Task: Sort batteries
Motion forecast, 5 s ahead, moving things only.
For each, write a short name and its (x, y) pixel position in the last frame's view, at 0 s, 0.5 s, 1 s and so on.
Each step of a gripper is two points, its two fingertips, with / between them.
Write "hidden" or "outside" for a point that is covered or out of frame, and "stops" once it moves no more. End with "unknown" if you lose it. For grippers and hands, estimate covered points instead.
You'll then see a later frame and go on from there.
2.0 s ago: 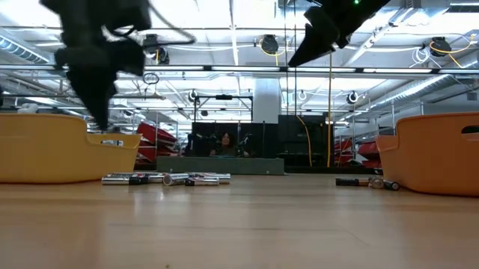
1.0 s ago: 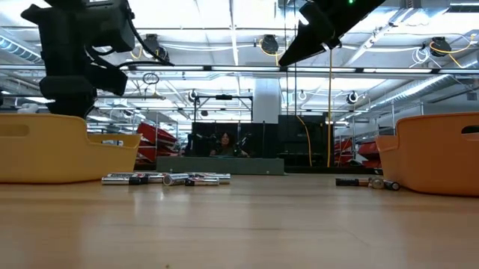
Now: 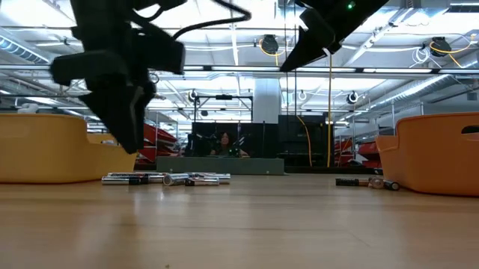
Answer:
silver and black battery: (121, 181) (121, 181) (121, 181) (121, 181) (115, 182) (107, 183) (95, 184) (83, 186) (86, 185) (93, 185) (101, 184)
robot's left gripper: (144, 149)/(137, 153) (170, 151)/(169, 154) (165, 167)/(163, 172) (161, 179)/(158, 185) (158, 190)/(157, 192) (159, 184)/(158, 185) (143, 141)/(142, 142) (99, 140)/(96, 145) (128, 100)/(119, 99) (93, 156)/(68, 161) (119, 182)/(100, 192)

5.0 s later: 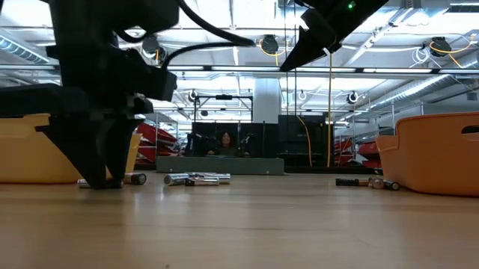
silver and black battery: (100, 184) (102, 180) (104, 132) hidden hidden hidden hidden hidden hidden hidden hidden
silver and black battery: (129, 179) (129, 179) (129, 179) (129, 179) (129, 179) (129, 179) (129, 179) (129, 179) (129, 179) (134, 166) (140, 143)
robot's left gripper: (119, 181)/(100, 190) (107, 198)/(105, 199) (133, 117)/(132, 117) (97, 127)/(97, 128) (88, 161)/(88, 162) (88, 154)/(89, 156) (134, 128)/(133, 129) (132, 137)/(123, 137) (132, 170)/(116, 177) (135, 187)/(123, 193) (135, 177)/(132, 178)

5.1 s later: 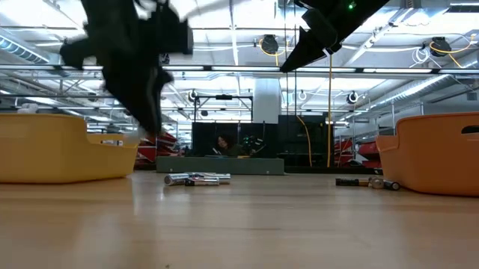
silver battery: (178, 179) (178, 179) (178, 179) (178, 179) (178, 179) (177, 179) (174, 179) (173, 179) (171, 179) (116, 136) hidden
robot's left gripper: (159, 136)/(157, 136) (113, 110)/(112, 110) (116, 114)/(116, 113) (154, 137)/(154, 135) (174, 160)/(175, 161) (179, 169)/(182, 173) (165, 174)/(166, 179) (171, 184)/(171, 190) (164, 196)/(163, 198) (132, 108)/(132, 108) (75, 146)/(74, 149)
robot's right gripper: (282, 70)/(284, 70) (282, 70)/(284, 70) (280, 68)/(282, 69) (272, 58)/(274, 59) (272, 58)/(274, 59) (273, 60)/(275, 60) (273, 61)/(276, 61) (273, 61)/(276, 61) (274, 61)/(276, 62) (252, 82)/(255, 83) (217, 125)/(220, 125)

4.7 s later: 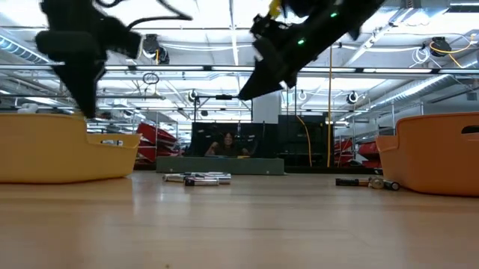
small silver battery: (218, 175) (224, 174) (228, 174) (232, 173) (237, 173) stops
robot's left gripper: (92, 120)/(91, 120) (85, 140)/(83, 145) (111, 124)/(109, 129) (113, 123)/(110, 129) (112, 124)/(108, 130) (147, 113)/(146, 117) (160, 118)/(162, 119) (160, 124)/(163, 125) (159, 125)/(161, 125) (152, 127)/(154, 126) (155, 124)/(157, 123)
robot's right gripper: (238, 96)/(241, 97) (219, 149)/(222, 149) (226, 168)/(229, 168) (226, 177)/(229, 175) (227, 158)/(228, 157) (242, 160)/(243, 158) (241, 167)/(240, 162) (238, 171)/(237, 167) (233, 159)/(233, 157) (241, 150)/(243, 147) (257, 166)/(258, 164)

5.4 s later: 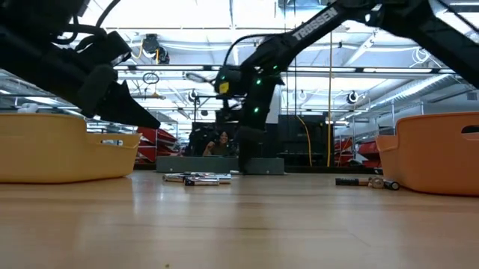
robot's right gripper: (240, 169)/(240, 167) (240, 162)/(240, 160) (242, 160)/(243, 156) (239, 171)/(241, 167) (236, 165)/(237, 158) (237, 170)/(239, 164) (238, 171)/(241, 167) (244, 171)/(246, 169) (255, 162)/(252, 158) (249, 164)/(242, 161) (249, 168)/(239, 167)

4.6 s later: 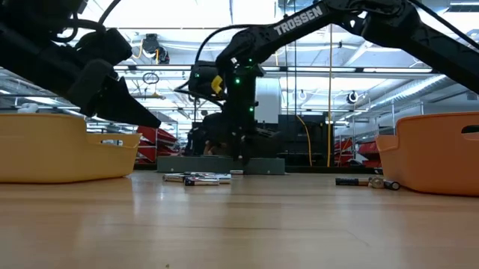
small silver battery: (237, 173) (237, 173) (237, 173) (253, 173) (273, 174) (293, 174) (302, 175) (311, 176) (292, 175) (273, 175) (259, 175)
robot's left gripper: (158, 124)/(160, 123) (158, 124)/(160, 123) (157, 125)/(160, 123) (156, 125)/(158, 122) (156, 125)/(158, 123) (156, 126)/(156, 124) (152, 125)/(150, 122) (153, 121)/(152, 117) (162, 113)/(164, 109) (156, 110)/(157, 109) (173, 123)/(170, 121)
robot's right gripper: (245, 164)/(238, 160) (250, 168)/(240, 167) (236, 164)/(227, 163) (239, 169)/(230, 168) (246, 161)/(236, 160) (301, 152)/(305, 149) (336, 178)/(342, 174) (324, 172)/(331, 169) (282, 149)/(291, 148) (244, 127)/(253, 130) (232, 132)/(241, 133)

